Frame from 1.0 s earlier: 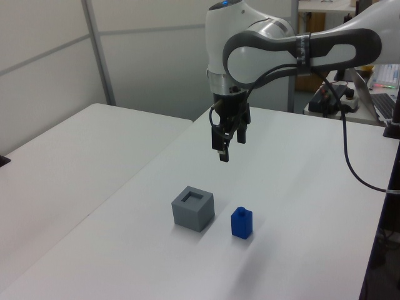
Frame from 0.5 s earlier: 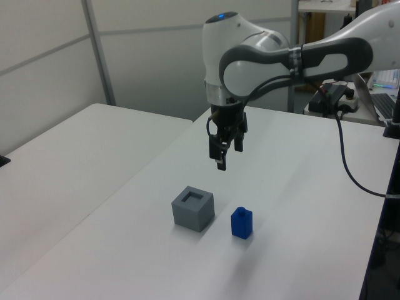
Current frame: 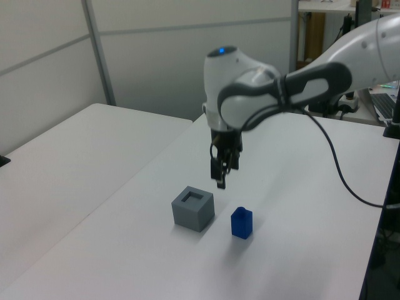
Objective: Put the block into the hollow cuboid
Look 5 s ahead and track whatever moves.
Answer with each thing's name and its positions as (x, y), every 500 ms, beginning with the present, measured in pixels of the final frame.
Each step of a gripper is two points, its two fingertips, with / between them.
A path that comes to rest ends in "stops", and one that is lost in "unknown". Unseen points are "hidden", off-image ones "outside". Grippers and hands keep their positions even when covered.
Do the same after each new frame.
blue block with knob: (242, 223) (242, 223) (242, 223) (241, 224) (233, 211) (218, 174) (196, 180) (191, 190) stops
gripper: (235, 169)/(222, 187) (249, 199)/(236, 217) (253, 207)/(240, 225) (248, 213)/(237, 227) (238, 202)/(230, 212) (224, 160)/(215, 169) (202, 173)/(193, 182) (196, 180)/(188, 189) stops

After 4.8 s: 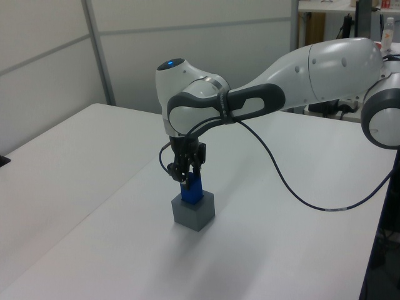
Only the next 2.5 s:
gripper: (198, 180)/(187, 188) (198, 180)/(188, 188) (200, 180)/(190, 189) (202, 169)/(183, 185) (216, 146)/(197, 162) (241, 133)/(222, 149)

